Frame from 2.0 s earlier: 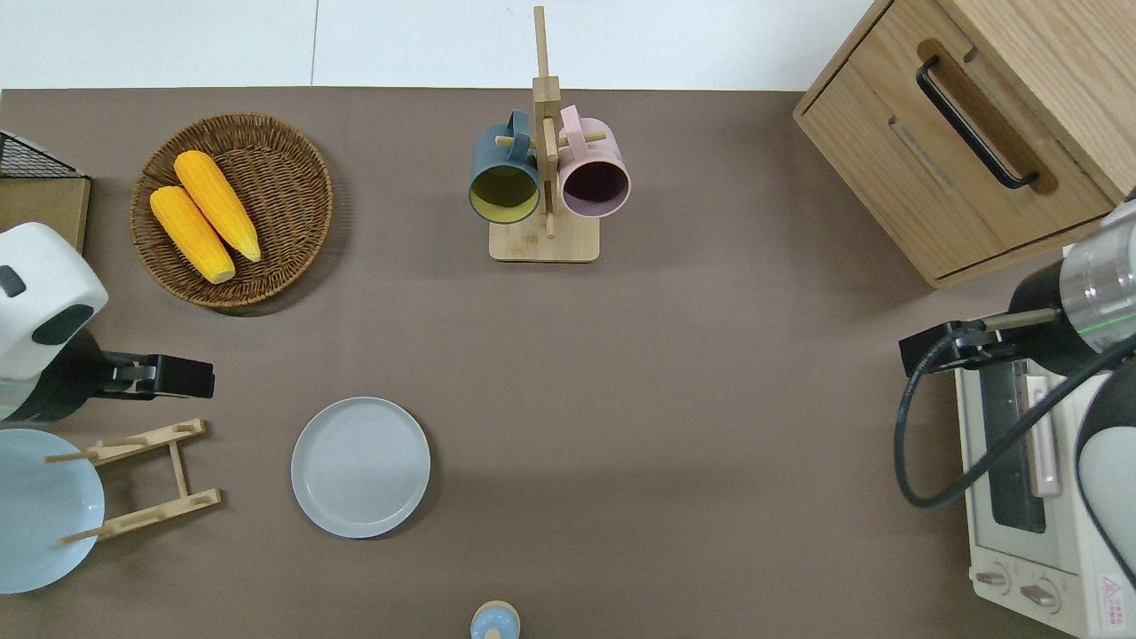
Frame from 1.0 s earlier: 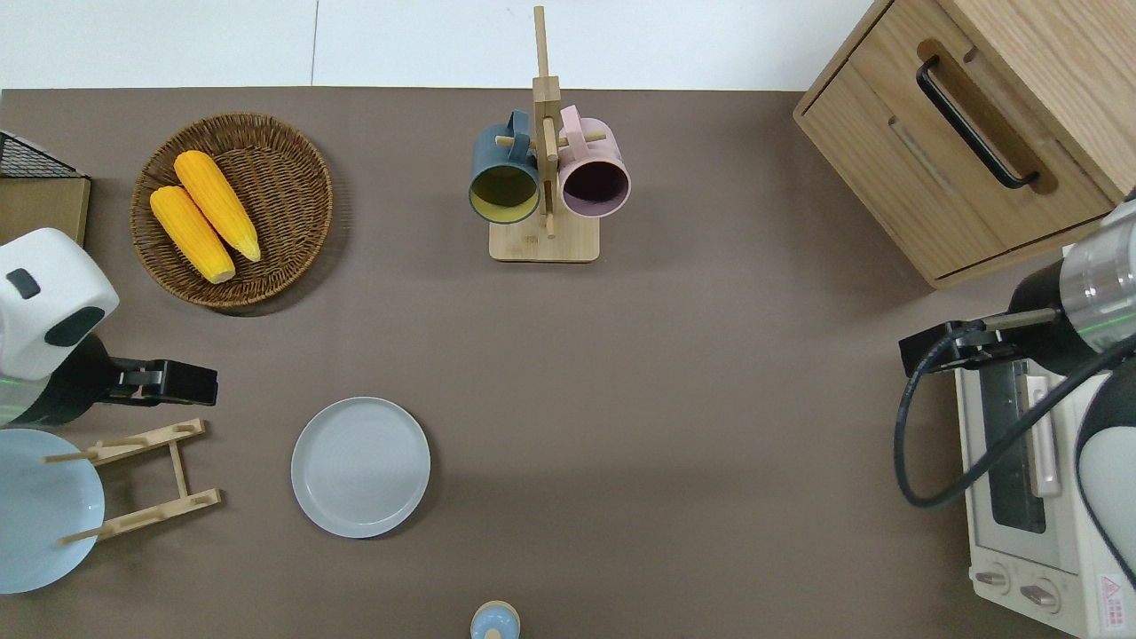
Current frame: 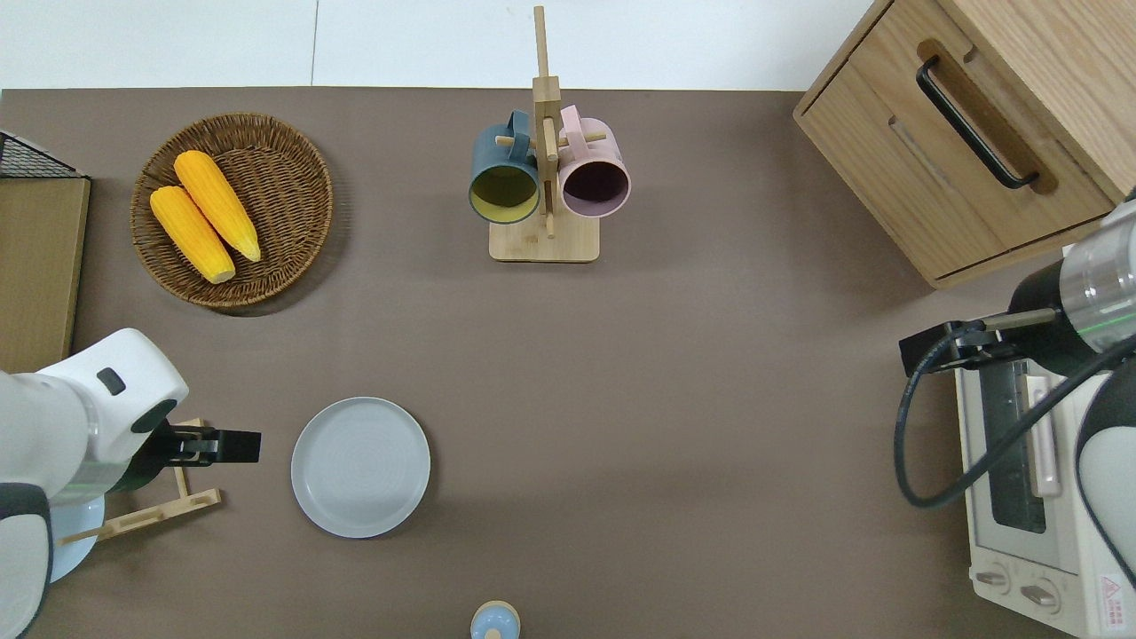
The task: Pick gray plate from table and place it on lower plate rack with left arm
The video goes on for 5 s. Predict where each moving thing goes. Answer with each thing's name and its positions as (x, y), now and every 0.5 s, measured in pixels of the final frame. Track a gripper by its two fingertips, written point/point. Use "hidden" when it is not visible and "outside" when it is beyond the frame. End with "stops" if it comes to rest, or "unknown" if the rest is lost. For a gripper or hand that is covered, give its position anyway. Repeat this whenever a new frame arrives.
gray plate: (360, 467) (360, 467) (360, 467) (360, 467) (360, 467) (360, 467) (360, 465) (359, 454) (359, 442) (339, 433) (316, 433)
robot's left gripper: (251, 449)/(165, 449) (287, 453)/(211, 455) (309, 467)/(240, 470) (322, 460)/(256, 463) (326, 461)/(262, 464) (329, 461)/(267, 463) (309, 460)/(297, 461) (305, 458)/(302, 458) (292, 442)/(289, 442) (264, 433)/(261, 433) (235, 432)/(231, 432)

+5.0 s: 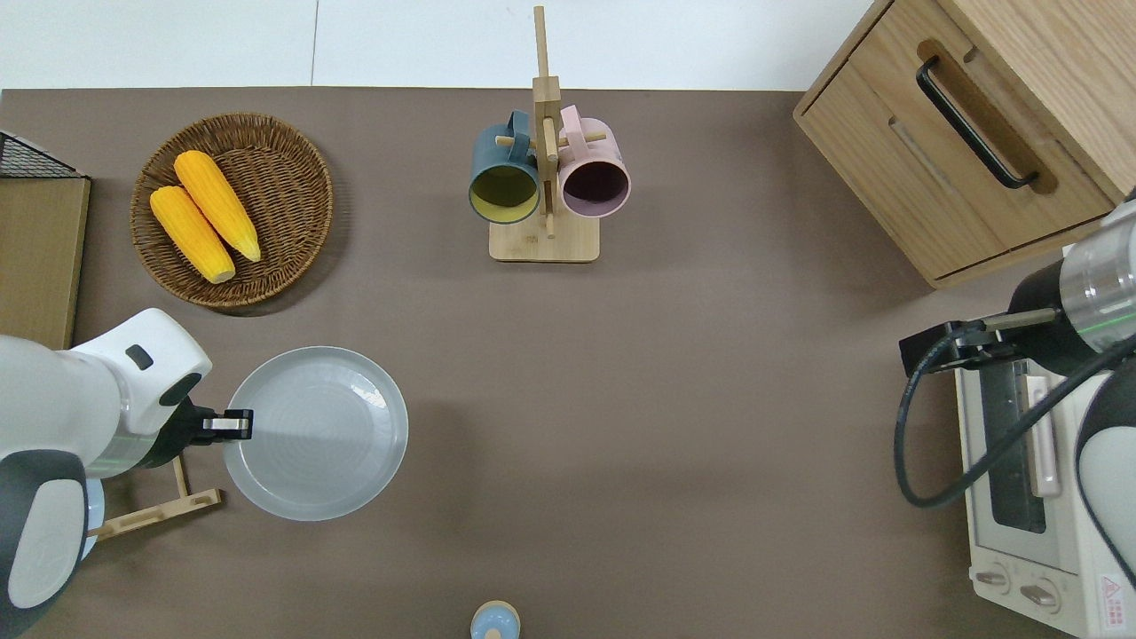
gray plate: (316, 433) (238, 450) (179, 462) (146, 469) (113, 476) (104, 482) (117, 483) (124, 479) stops
robot's left gripper: (235, 432)/(231, 432) (181, 444)/(177, 444) (63, 460)/(58, 460) outside outside (13, 476)/(9, 476) (33, 479)/(29, 479) (46, 478)/(32, 478) (71, 476)/(11, 477) (106, 468)/(3, 468) (146, 437)/(42, 434)

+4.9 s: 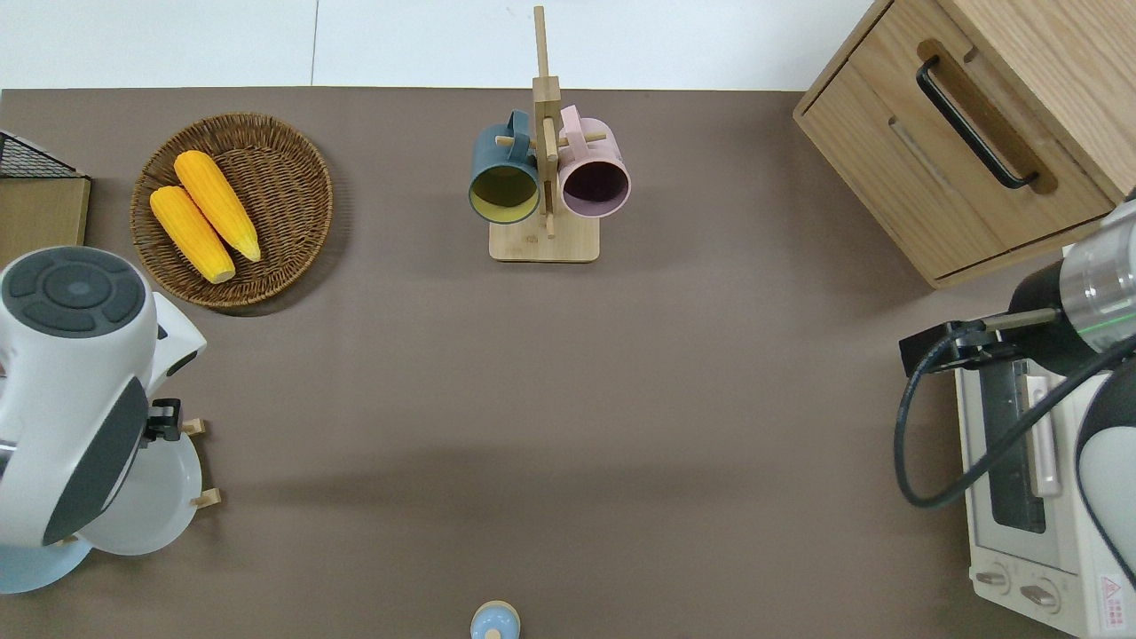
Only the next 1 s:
robot's left gripper: (139, 441)/(34, 439) (192, 413)/(95, 408) (196, 385)/(104, 373)

